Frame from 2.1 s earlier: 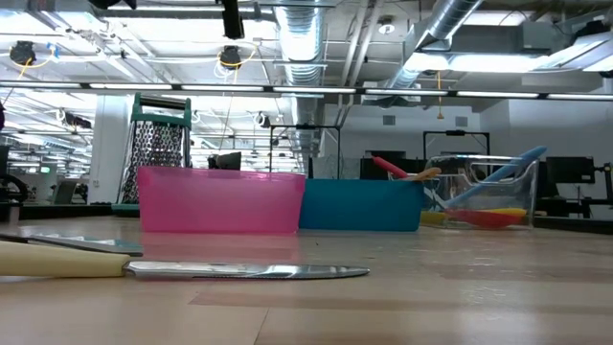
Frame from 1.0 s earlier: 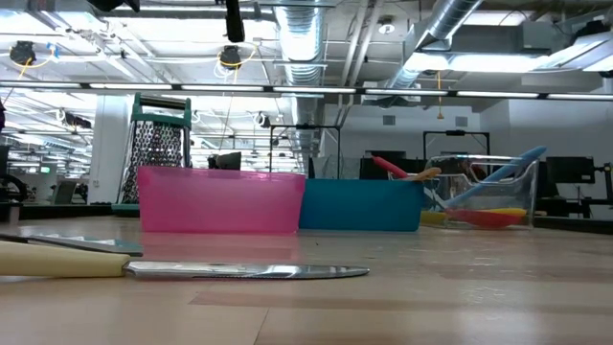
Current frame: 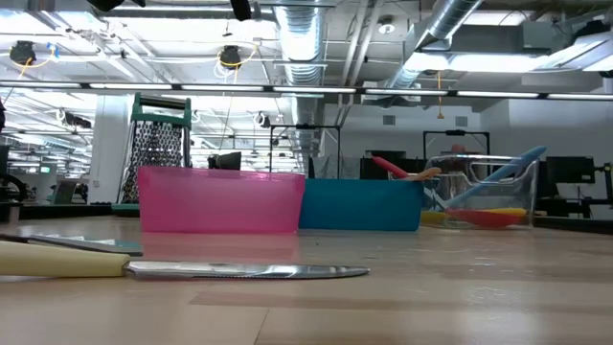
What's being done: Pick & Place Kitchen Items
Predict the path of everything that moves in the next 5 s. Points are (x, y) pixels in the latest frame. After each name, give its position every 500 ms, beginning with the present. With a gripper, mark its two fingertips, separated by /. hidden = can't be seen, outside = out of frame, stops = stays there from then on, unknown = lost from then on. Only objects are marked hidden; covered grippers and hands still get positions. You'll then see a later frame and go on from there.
red spatula with wooden handle: hidden hidden hidden hidden hidden hidden hidden (414, 4) (391, 47) (374, 110) (383, 142)
robot's right gripper: outside outside outside outside outside outside outside outside (386, 49)/(387, 49) (387, 111)/(387, 112) (392, 141)/(393, 141)

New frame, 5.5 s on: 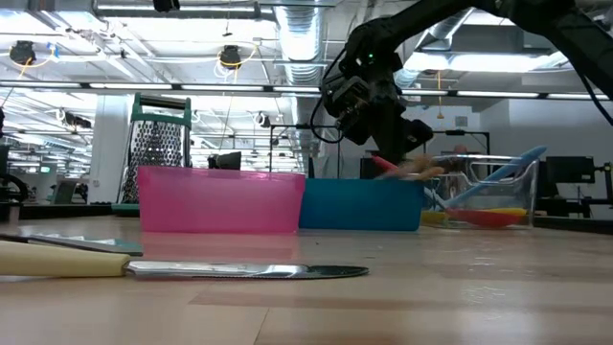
red spatula with wooden handle: (385, 179) (372, 184) stops
steel knife with dark handle: (59, 243) (59, 243) (59, 243) (59, 243) (59, 243) (59, 243) (59, 243) (63, 244) (79, 244) (90, 233) (124, 191)
robot's left gripper: outside outside (192, 1)/(192, 1) outside (85, 26)/(83, 21) (92, 9)/outside (139, 155)/(80, 139) (138, 232)/(88, 233) (135, 248)/(94, 251) (123, 246)/(119, 246) (175, 111)/(173, 110)
robot's right gripper: (388, 155)/(395, 160) (367, 93)/(380, 107) outside outside outside outside outside outside outside outside outside

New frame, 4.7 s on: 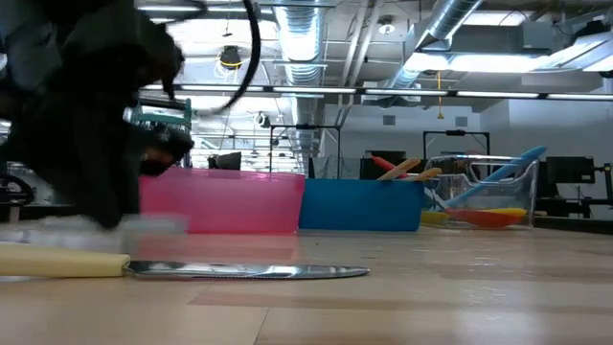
steel knife with dark handle: (92, 225) (145, 169) (199, 113) (220, 108) (219, 138) (219, 168) (218, 183) hidden hidden hidden hidden
robot's left gripper: (127, 225)/(125, 225) (210, 26)/(209, 24) (244, 48)/(245, 47) (251, 121)/(252, 120) (249, 156)/(250, 155) (244, 181)/(246, 180) (242, 188)/(246, 187) (250, 173)/(263, 166) (246, 38)/(250, 18) (185, 7)/outside outside

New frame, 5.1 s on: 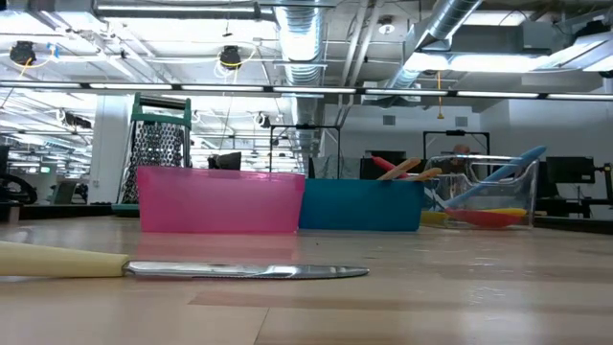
serrated knife with cream handle: (165, 266) (165, 266) (165, 266) (165, 266) (165, 266) (165, 266) (165, 267) (167, 270) (154, 216) (105, 3) hidden
robot's left gripper: outside outside outside (67, 64)/(7, 28) (50, 160)/outside (60, 206)/outside (55, 257)/outside (36, 300)/(13, 309) (43, 239)/(28, 240) outside outside

